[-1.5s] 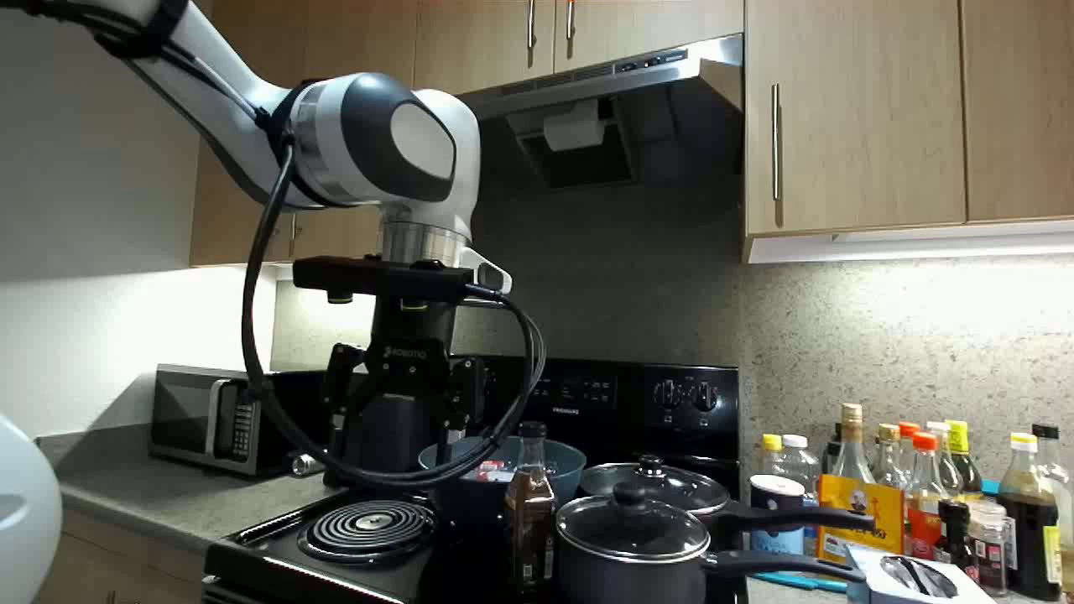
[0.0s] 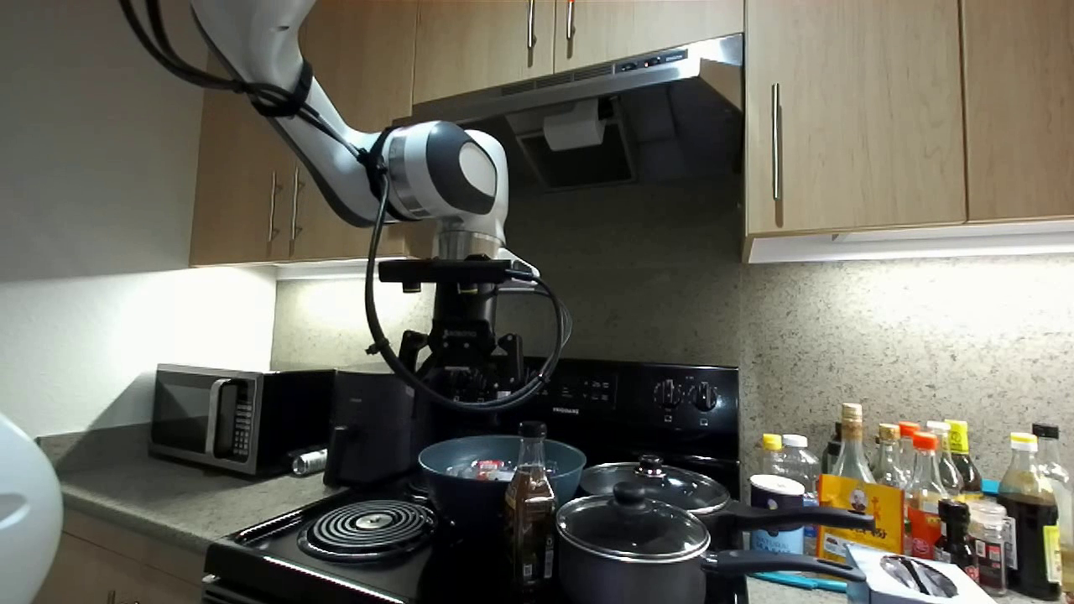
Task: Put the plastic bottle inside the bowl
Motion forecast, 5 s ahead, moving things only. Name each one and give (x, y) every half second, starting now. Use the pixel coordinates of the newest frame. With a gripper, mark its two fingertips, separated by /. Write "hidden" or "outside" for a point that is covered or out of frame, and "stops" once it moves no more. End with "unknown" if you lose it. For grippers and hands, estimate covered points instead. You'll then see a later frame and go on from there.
plastic bottle with brown liquid: (530, 513) (530, 513) (530, 513) (530, 513) (530, 513) (530, 513) (529, 513) (524, 494) (519, 415) (506, 364) (496, 383)
gripper: (492, 424)/(423, 420) (496, 415)/(429, 411) (523, 393)/(466, 388) (528, 396)/(472, 392) (550, 423)/(496, 417) (555, 438)/(503, 432) (542, 452)/(513, 448) (539, 447)/(515, 444) (528, 360)/(504, 360) (512, 308)/(488, 310) (500, 335)/(478, 336)

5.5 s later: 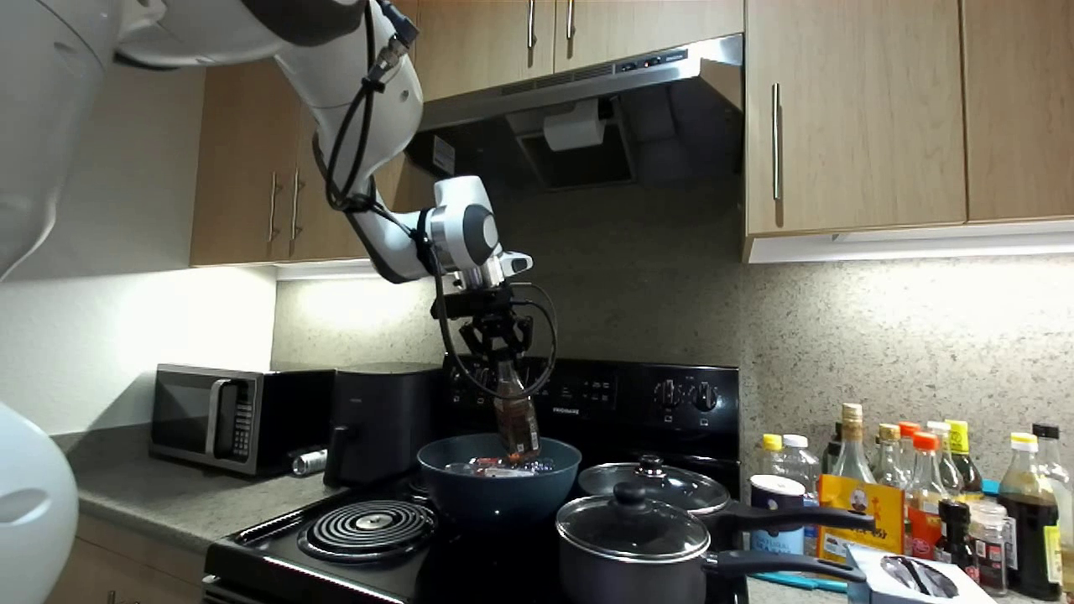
plastic bottle with brown liquid: (515, 411) (521, 416) (503, 419) (539, 426) (545, 419) (528, 418) (510, 416) (513, 424) (515, 431) (515, 443) (510, 448)
gripper: (517, 368)/(498, 369) (522, 372)/(503, 374) (501, 385)/(479, 389) (529, 385)/(508, 394) (530, 375)/(511, 382) (504, 378)/(485, 386) (500, 375)/(481, 384) (500, 376)/(482, 386) (510, 397)/(491, 407) (518, 398)/(491, 407) (526, 375)/(475, 390)

